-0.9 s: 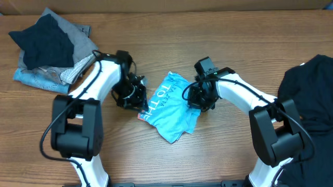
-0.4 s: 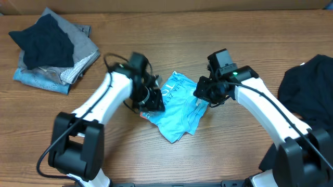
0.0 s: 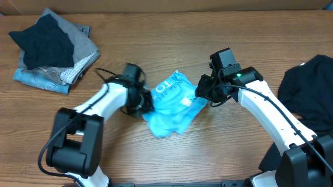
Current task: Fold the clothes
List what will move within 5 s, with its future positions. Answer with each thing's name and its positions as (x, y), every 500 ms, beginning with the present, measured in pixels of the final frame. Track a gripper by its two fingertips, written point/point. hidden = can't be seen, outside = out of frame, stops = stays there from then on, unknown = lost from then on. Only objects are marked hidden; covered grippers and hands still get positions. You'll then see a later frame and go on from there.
light blue printed T-shirt: (175, 104) (158, 95) (156, 94) (158, 95) (160, 96) (96, 35) (59, 21) (58, 35) (57, 38) stops
robot's left gripper: (149, 111)/(153, 110) (125, 83)/(133, 79) (108, 99)/(128, 89) (137, 101)/(151, 91) (147, 103)/(148, 102) (94, 43)/(95, 42) (53, 24)/(55, 22) (6, 73)/(20, 52) (35, 51)/(70, 50) (38, 101)/(85, 105) (39, 105)/(85, 107)
robot's right gripper: (196, 92)/(202, 94) (185, 79)/(191, 80) (171, 99)/(177, 99) (171, 100)/(177, 100) (176, 105)/(179, 105) (190, 85)/(194, 86) (191, 91)/(196, 92) (192, 94)/(197, 95) (200, 55)/(217, 54) (216, 74)/(244, 67) (216, 70)/(245, 65)

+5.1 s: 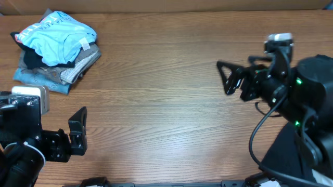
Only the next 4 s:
robot's left gripper: (39, 105)/(85, 107) (38, 105)/(85, 107) (38, 105)/(85, 107) (38, 105)/(85, 107) (39, 105)/(85, 107) (69, 75)/(107, 82) (85, 102)/(118, 108) (95, 107)/(123, 113) (95, 107)/(123, 113)
robot's right gripper: (221, 62)/(251, 57) (233, 95)/(263, 87) (225, 110)/(250, 103) stops

